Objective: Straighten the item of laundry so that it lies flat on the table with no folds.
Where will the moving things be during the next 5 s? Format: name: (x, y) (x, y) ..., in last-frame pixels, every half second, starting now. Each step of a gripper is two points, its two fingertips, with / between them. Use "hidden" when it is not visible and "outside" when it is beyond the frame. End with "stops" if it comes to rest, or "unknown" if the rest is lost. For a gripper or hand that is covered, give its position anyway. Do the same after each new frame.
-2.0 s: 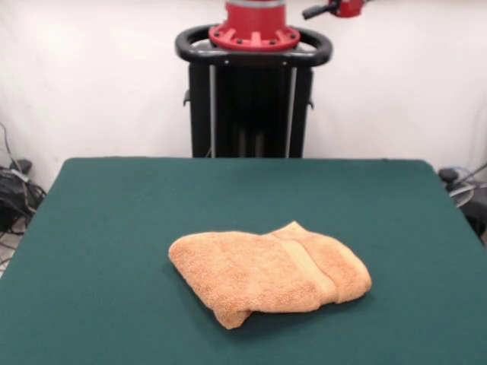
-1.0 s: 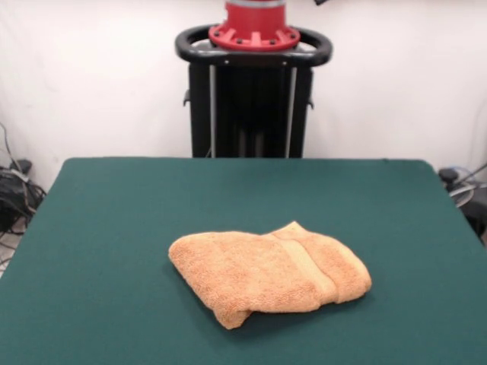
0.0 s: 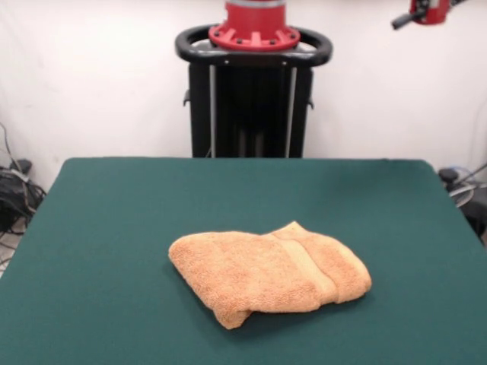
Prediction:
gripper: (398, 18)/outside (406, 44)/(413, 18) (385, 62)/(394, 37) (372, 103)/(375, 82) (357, 154)/(354, 137) (346, 181)/(339, 166) (364, 210)/(355, 196) (384, 225)/(374, 212) (382, 235)/(372, 222) (362, 236)/(355, 223) (346, 236)/(341, 222)

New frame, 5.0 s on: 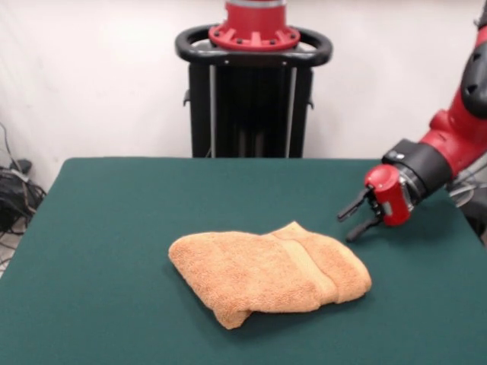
orange towel: (269, 272) (269, 272) (267, 275) (266, 277) (265, 279) (265, 280) (267, 281) (283, 269) (315, 251) (338, 252) (344, 258)
gripper: (346, 236)/(341, 222) (342, 243)/(336, 230) (334, 254)/(327, 240) (332, 261)/(325, 247) (332, 265)/(326, 251) (328, 262)/(328, 262) (331, 264)/(331, 264) (350, 239)/(350, 239) (388, 187)/(388, 187) (419, 196)/(419, 196) (406, 200)/(406, 200)

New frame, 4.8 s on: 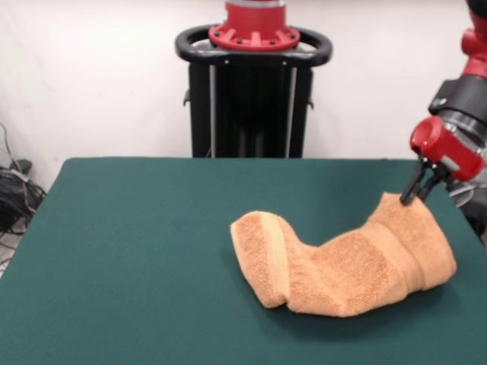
orange towel: (347, 265) (339, 247) (338, 237) (335, 235) (334, 235) (329, 224) (308, 193) (325, 145) (372, 103) (421, 66) (437, 47)
gripper: (413, 206)/(413, 206) (395, 179)/(395, 179) (387, 152)/(387, 152) (372, 148)/(372, 148) (354, 154)/(354, 154) (340, 141)/(340, 141) (341, 104)/(341, 104) (358, 50)/(358, 50) outside outside outside

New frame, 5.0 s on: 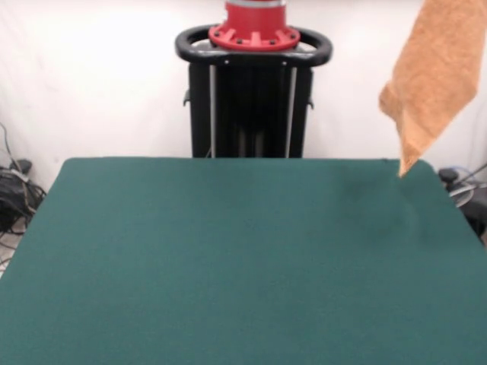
orange towel: (437, 47) (455, 52) (442, 60) (420, 81) (412, 114) (371, 131) (317, 133) (287, 139) (267, 146) (248, 157) (214, 173)
gripper: outside outside outside outside outside outside outside outside outside outside (212, 1)/(212, 1)

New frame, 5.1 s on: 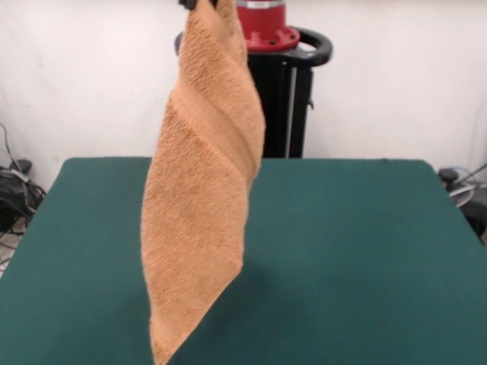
orange towel: (200, 179) (154, 179) (126, 178) (133, 181) (147, 188) (170, 200) (188, 215) (199, 231) (203, 232) (230, 228) (278, 243)
gripper: (207, 6)/(207, 6) (159, 18)/(159, 18) (120, 13)/(120, 13) (120, 14)/(120, 14) (126, 18)/(126, 18) (156, 41)/(156, 41) (180, 64)/(180, 64) (210, 87)/(210, 87) (213, 96)/(213, 96) (231, 87)/(231, 87) (296, 61)/(289, 56)

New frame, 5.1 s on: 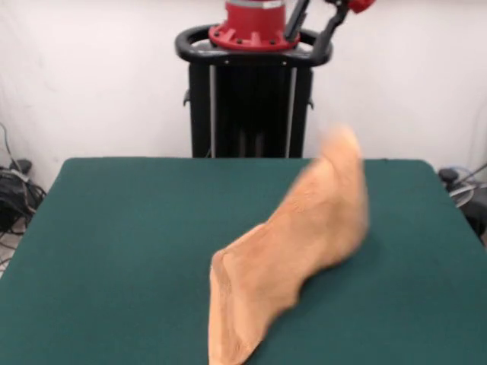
orange towel: (288, 247) (293, 269) stops
gripper: (317, 54)/(300, 41) (355, 36)/(337, 22) (364, 27)/(344, 13) (379, 25)/(361, 7) (424, 80)/(405, 60) (392, 109)/(377, 86) (398, 27)/outside (389, 32)/(383, 5) (356, 87)/(345, 64) (343, 130)/(330, 113) (353, 132)/(341, 115)

